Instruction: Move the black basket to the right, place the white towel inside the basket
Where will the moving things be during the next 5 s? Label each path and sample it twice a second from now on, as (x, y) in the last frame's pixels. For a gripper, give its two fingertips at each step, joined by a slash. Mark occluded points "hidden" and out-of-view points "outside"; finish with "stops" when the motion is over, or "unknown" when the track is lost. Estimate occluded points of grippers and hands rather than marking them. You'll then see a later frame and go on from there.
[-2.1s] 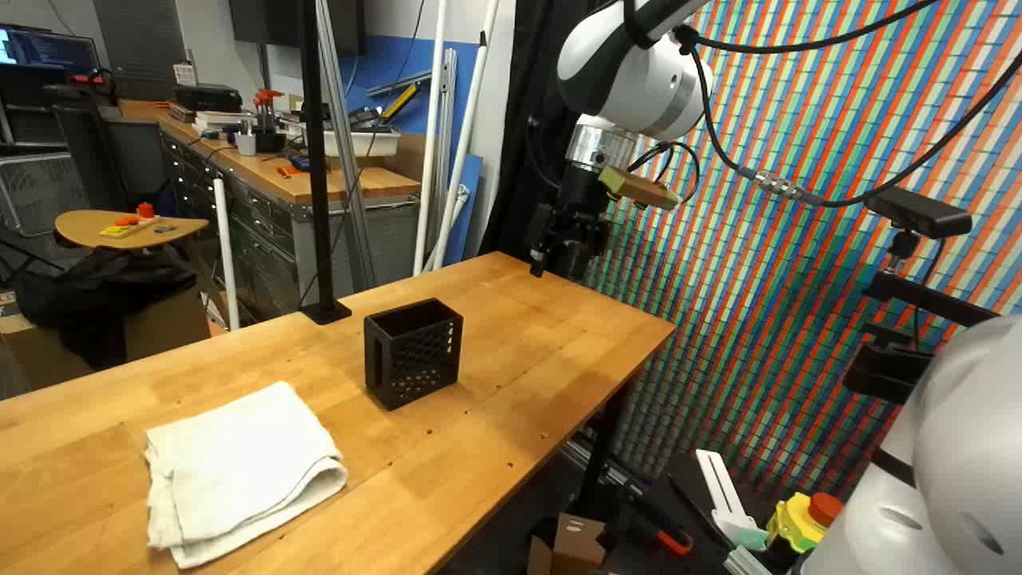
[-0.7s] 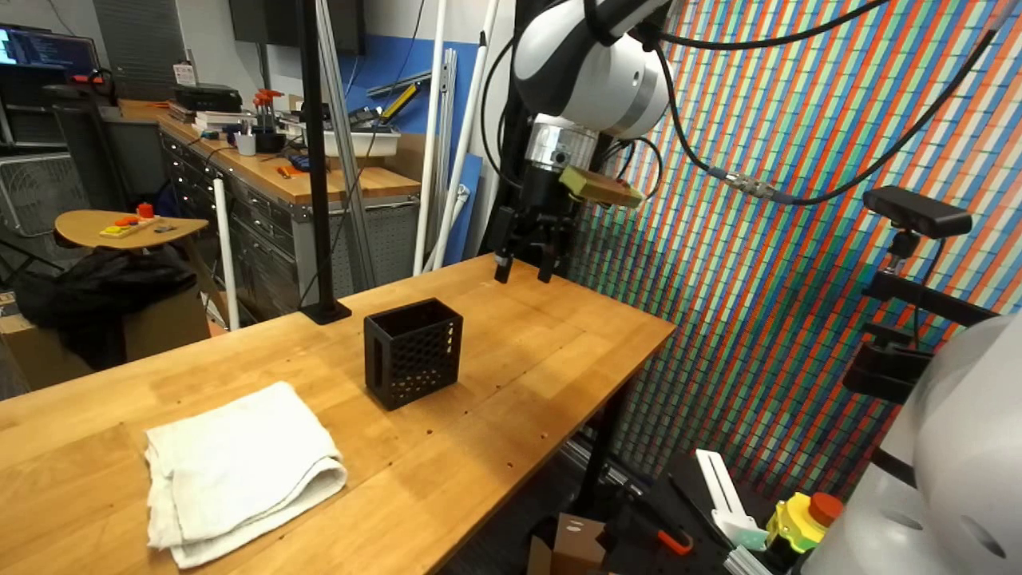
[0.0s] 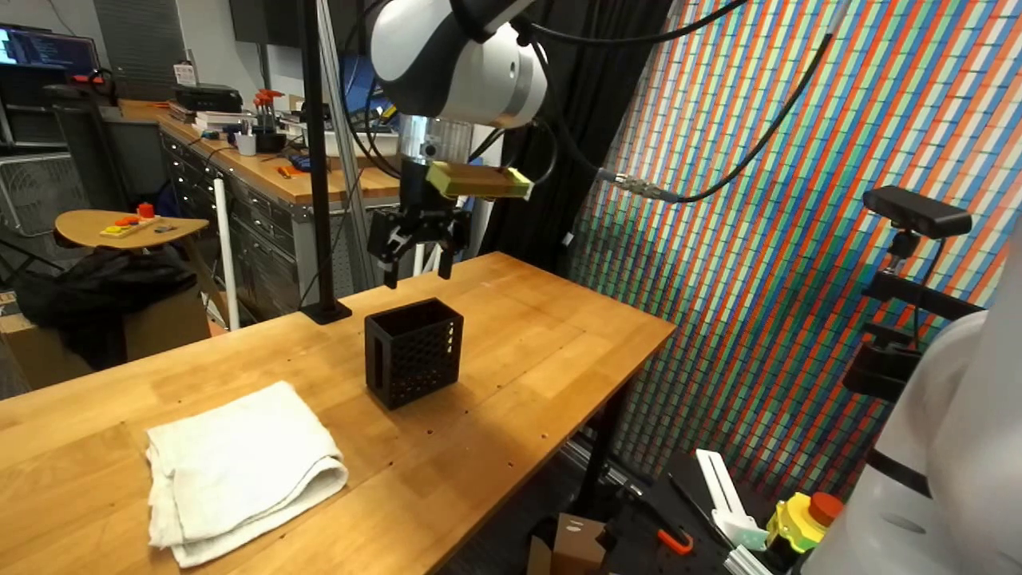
white towel: (240, 471) (240, 471) (240, 471) (240, 471) (240, 471) (239, 473) (232, 485) (218, 493) (215, 483) (242, 443) (321, 363)
gripper: (444, 277)/(395, 286) (370, 284)/(308, 295) (312, 316)/(241, 334) (266, 367)/(183, 394) (256, 408)/(176, 438) (268, 445)/(195, 476) (233, 466)/(196, 482) (199, 473)/(199, 473) (188, 457)/(188, 457) (220, 407)/(220, 407) (313, 326)/(313, 326)

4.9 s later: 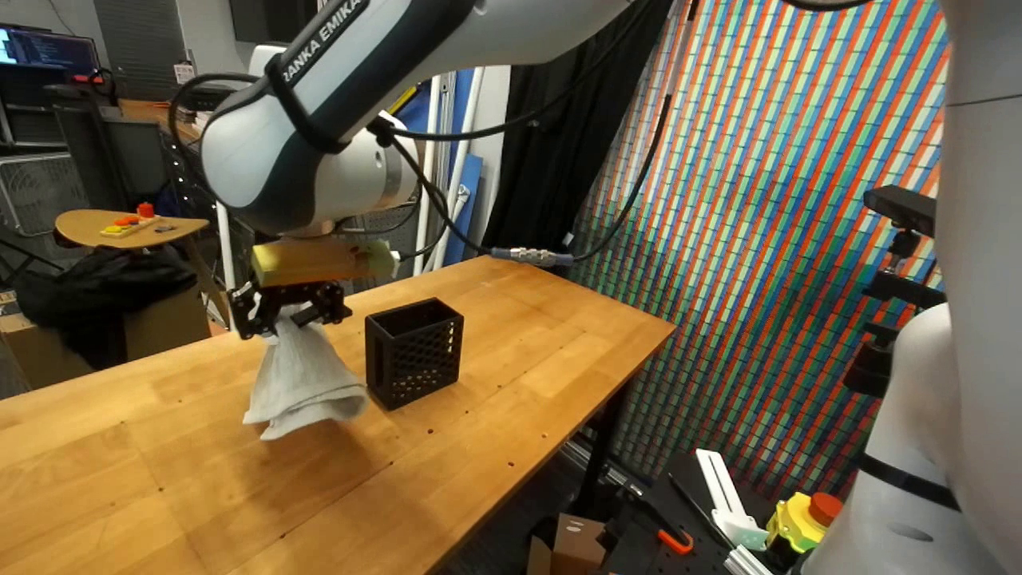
white towel: (303, 379) (369, 320) (417, 299) (422, 312) (422, 327) (411, 335) (405, 336) (412, 332) (420, 330) stops
gripper: (289, 345)/(289, 345) (372, 288)/(372, 288) (415, 268)/(415, 268) (415, 283)/(415, 283) (423, 304)/(423, 304) (405, 327)/(405, 327) (387, 333)/(387, 333) (399, 335)/(399, 335) (406, 338)/(406, 338) (410, 340)/(400, 342) (418, 334)/(389, 338)

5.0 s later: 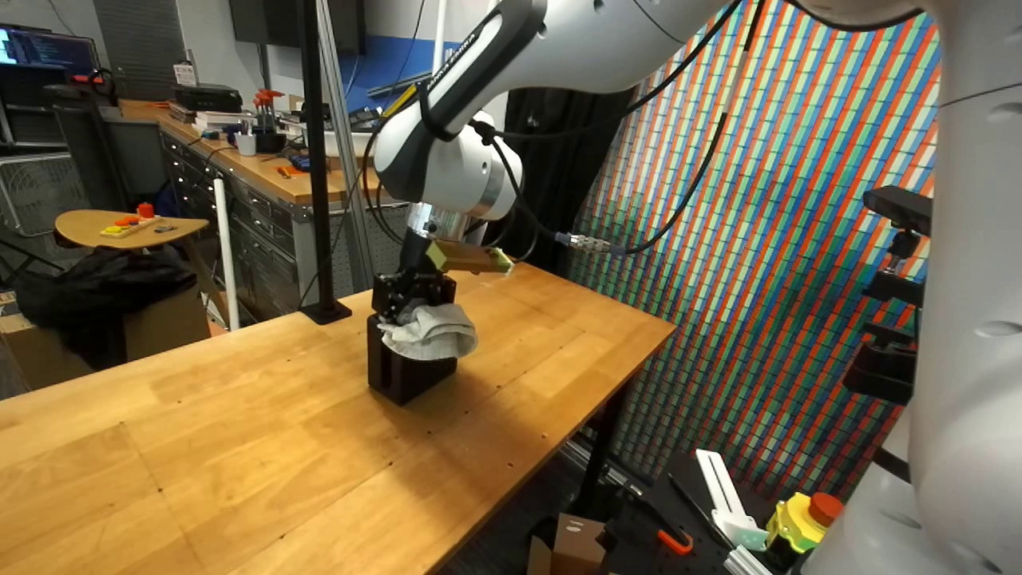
white towel: (425, 329) (413, 331) (404, 337) (402, 336) (400, 335) (398, 334) (395, 335) (392, 335) (395, 336) (400, 336) (405, 337)
black perforated basket: (414, 350) (400, 355) (393, 358) stops
gripper: (418, 334)/(389, 338) (404, 334)/(387, 336) (392, 333)/(385, 335) (392, 332)/(383, 334) (401, 316)/(371, 325) (390, 313)/(387, 314) (386, 296)/(385, 297) (384, 302)/(383, 303) (392, 320)/(391, 321) (390, 350)/(389, 350) (392, 348)/(383, 353)

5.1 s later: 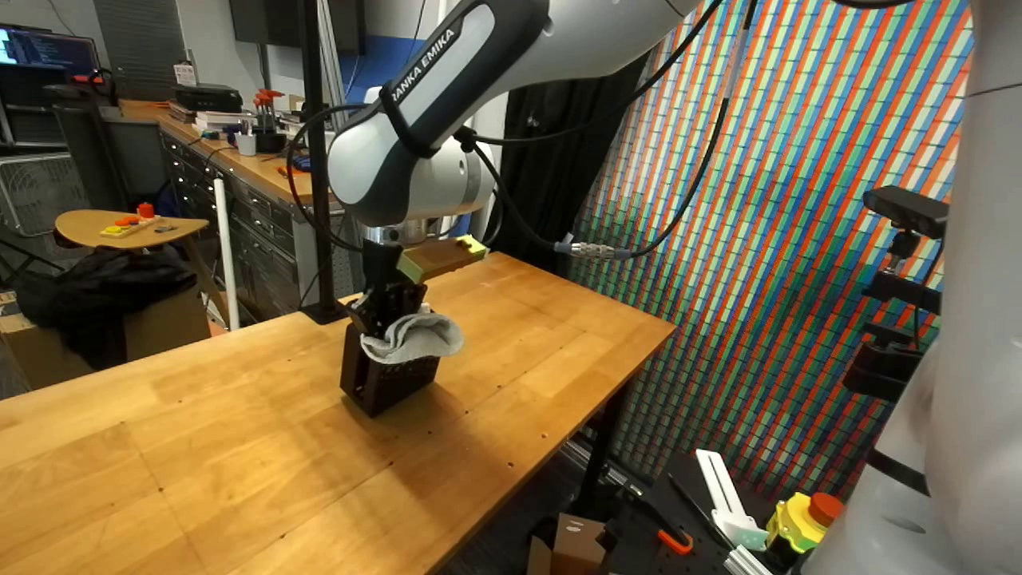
gripper: (394, 347)/(382, 354) (404, 330)/(382, 340) (383, 311)/(383, 312) (371, 301)/(370, 302) (375, 297)/(356, 306) (375, 287)/(352, 298) (369, 276)/(369, 276) (377, 289)/(377, 289) (394, 300)/(394, 300) (399, 308)/(398, 308) (383, 326)/(382, 326)

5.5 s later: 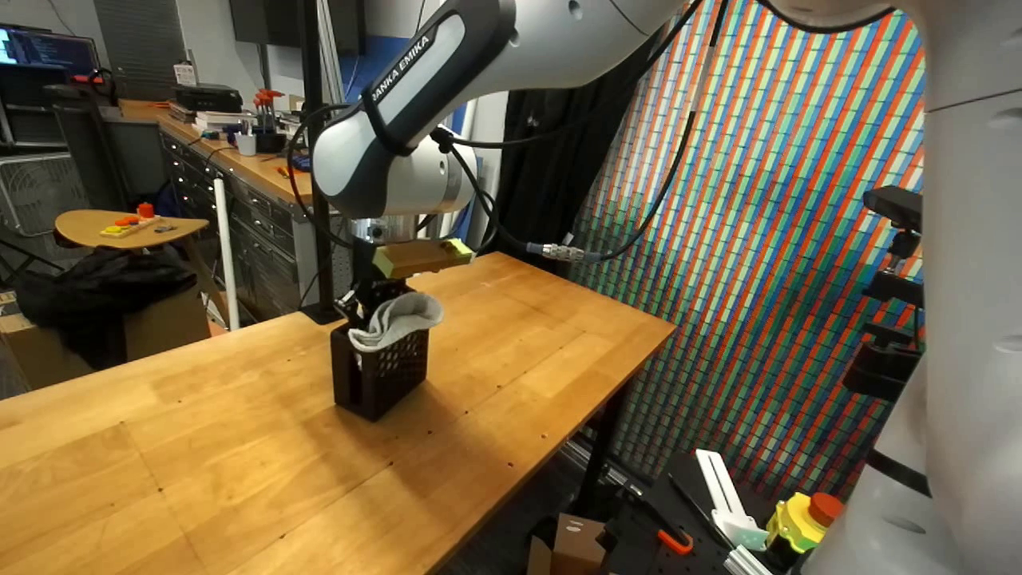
gripper: (377, 349)/(376, 349) (380, 364)/(379, 364) (375, 349)/(375, 349) (371, 321)/(370, 321) (370, 289)/(369, 290) (371, 286)/(370, 286) (376, 299)/(376, 300) (387, 307)/(386, 308) (400, 307)/(400, 307) (403, 307)/(402, 308) (387, 304)/(386, 304)

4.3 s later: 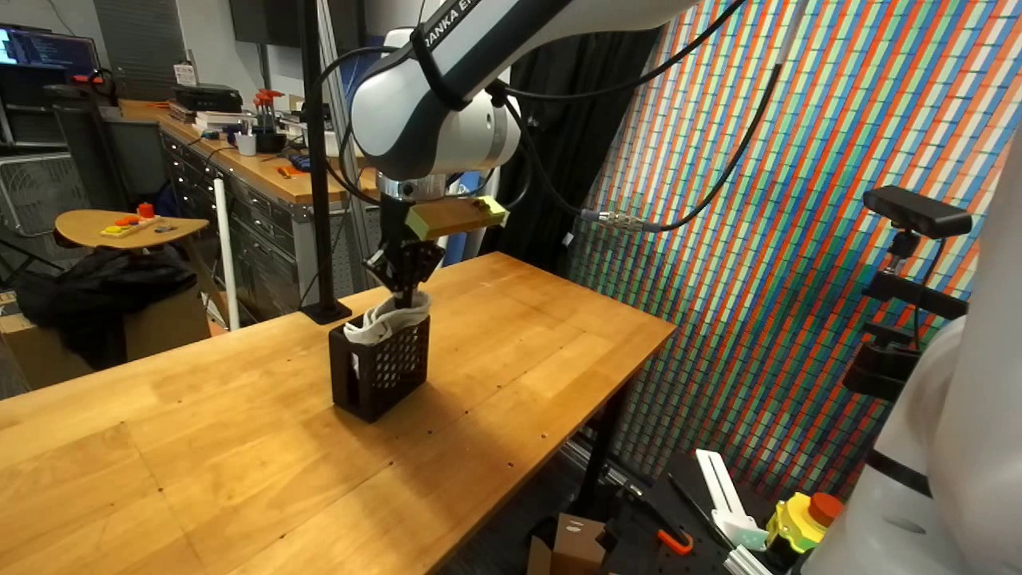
white towel: (385, 335) (383, 336) (382, 345) (381, 347) (378, 351) (375, 351) stops
gripper: (405, 308)/(404, 308) (394, 303)/(393, 303) (380, 312)/(379, 312) (376, 323)/(376, 323) (366, 346)/(365, 346) (359, 355)/(358, 355) (358, 334)/(357, 334) (358, 303)/(357, 303) (364, 313)/(363, 314) (375, 331)/(374, 331) (377, 341)/(377, 342)

